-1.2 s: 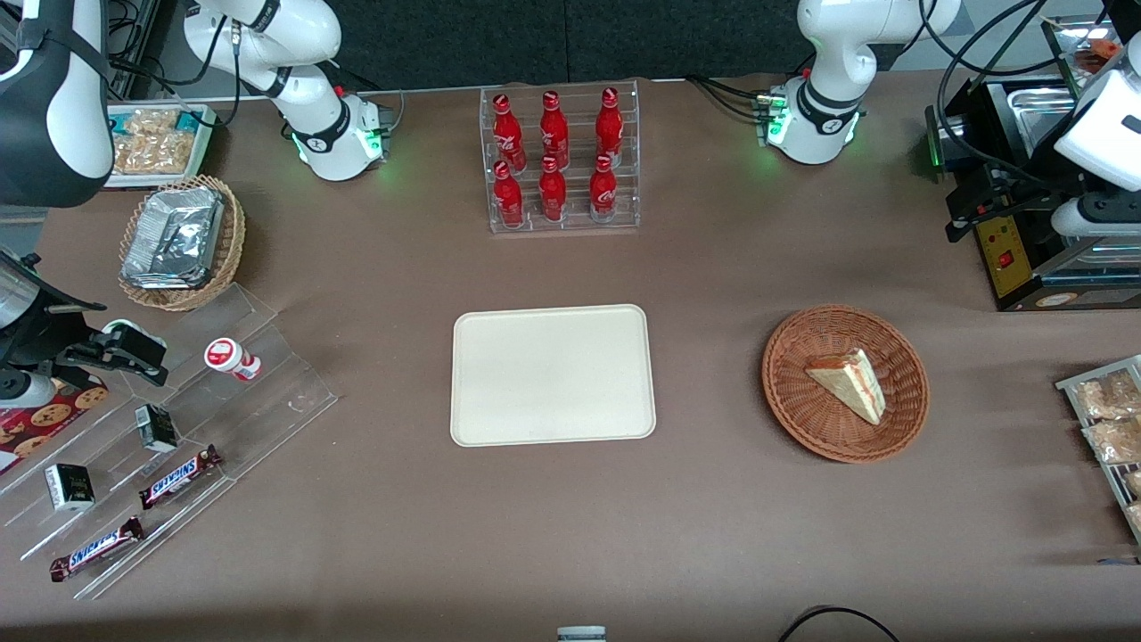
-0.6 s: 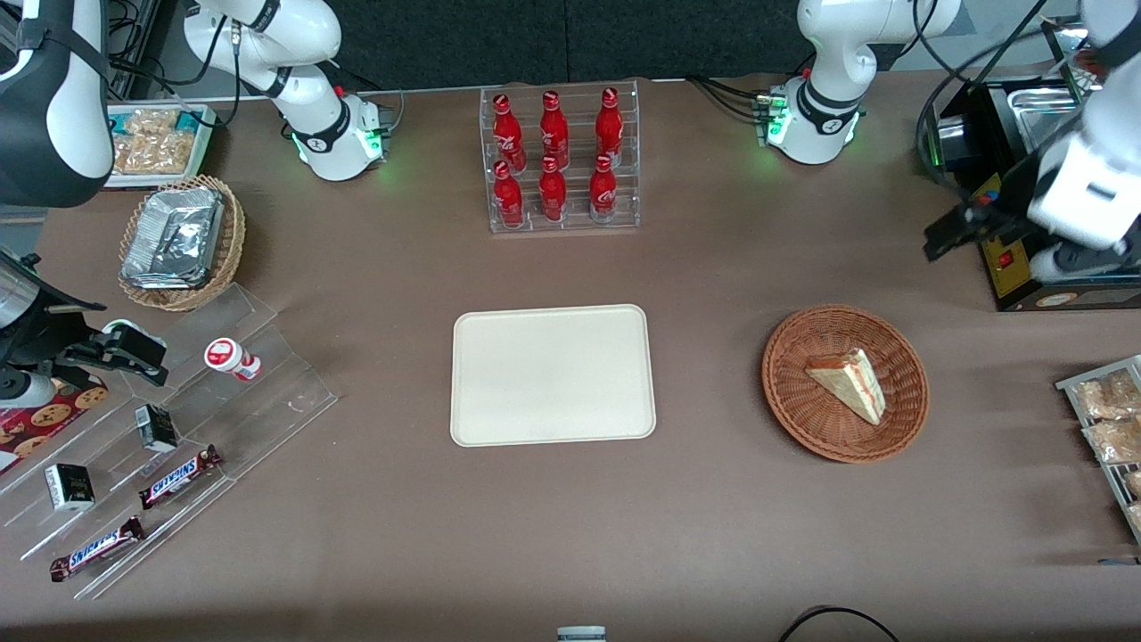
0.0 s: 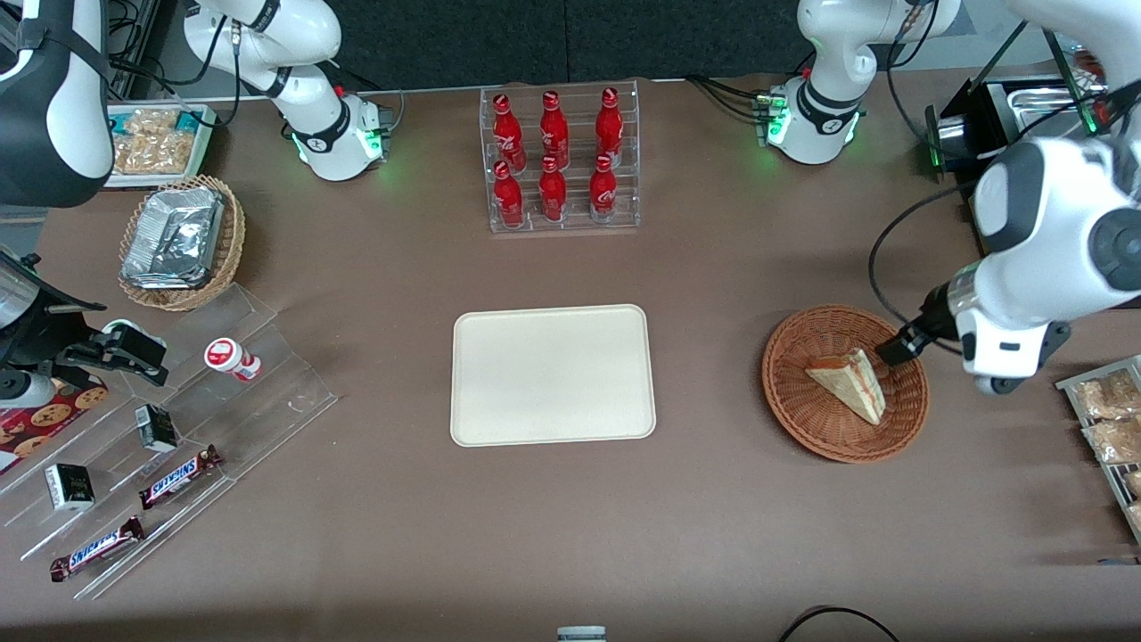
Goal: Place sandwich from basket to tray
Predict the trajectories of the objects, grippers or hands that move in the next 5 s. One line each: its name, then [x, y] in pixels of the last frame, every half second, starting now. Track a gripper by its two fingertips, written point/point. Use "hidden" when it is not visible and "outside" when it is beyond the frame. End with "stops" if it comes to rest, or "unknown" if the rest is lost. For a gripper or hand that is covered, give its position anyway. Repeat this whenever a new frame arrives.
triangular sandwich: [852, 383] [852, 383] [852, 383] [852, 383] [848, 383] [796, 375] [664, 354] [572, 354] [559, 364] stops
gripper: [883, 351]/[924, 313] [870, 375]/[901, 337] [855, 383]/[882, 346] [842, 392]/[866, 357] [843, 384]/[853, 371] [802, 357]/[811, 350] [648, 326]/[658, 323] [565, 336]/[574, 335] [558, 357]/[567, 356] [548, 360]/[571, 358] [550, 373]/[601, 365]

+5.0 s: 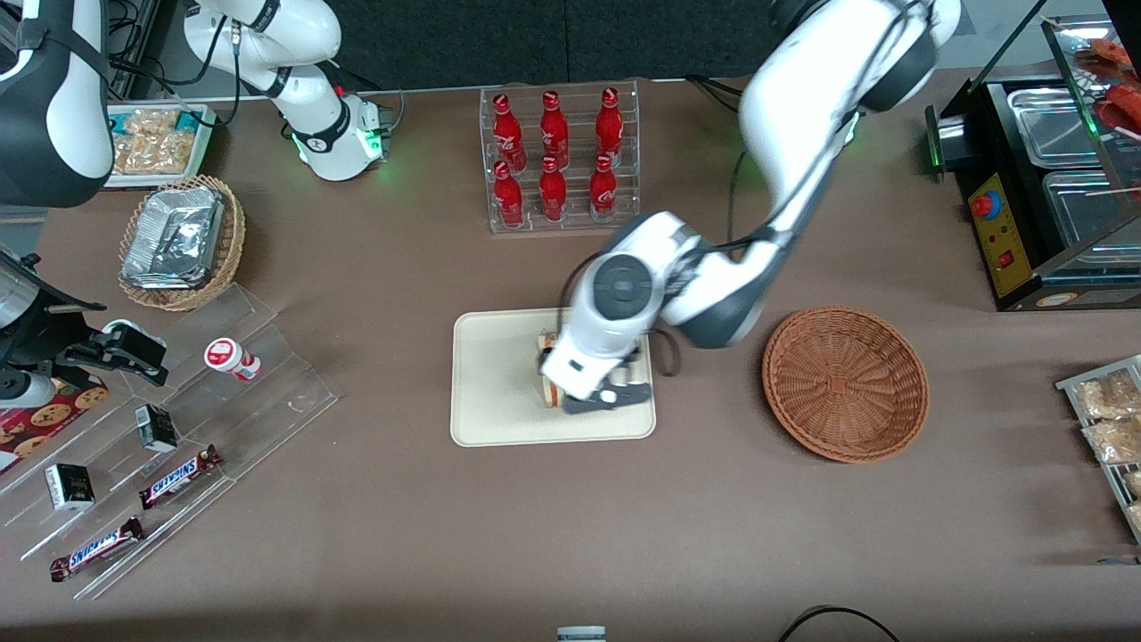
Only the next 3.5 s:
gripper: [558, 373]/[610, 365] [683, 348]/[740, 342] [819, 321]/[877, 318] [896, 254]/[964, 250] [928, 223]/[1004, 218] [922, 221]/[999, 218] [933, 221]/[1009, 218] [932, 221]/[1008, 219]

